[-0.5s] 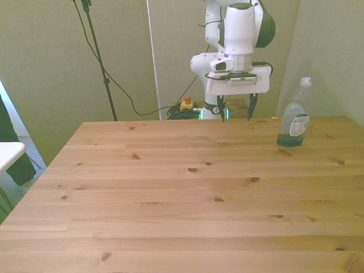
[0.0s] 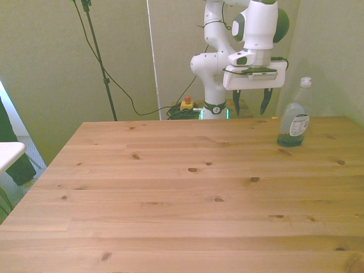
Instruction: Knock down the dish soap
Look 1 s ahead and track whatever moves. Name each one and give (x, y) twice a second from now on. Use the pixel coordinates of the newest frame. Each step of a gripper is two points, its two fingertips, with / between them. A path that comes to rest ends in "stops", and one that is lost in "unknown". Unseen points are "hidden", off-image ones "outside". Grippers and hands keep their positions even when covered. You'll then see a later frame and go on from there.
robot gripper: (238, 116)/(261, 114) (251, 102)/(271, 101) (268, 99)/(281, 99)

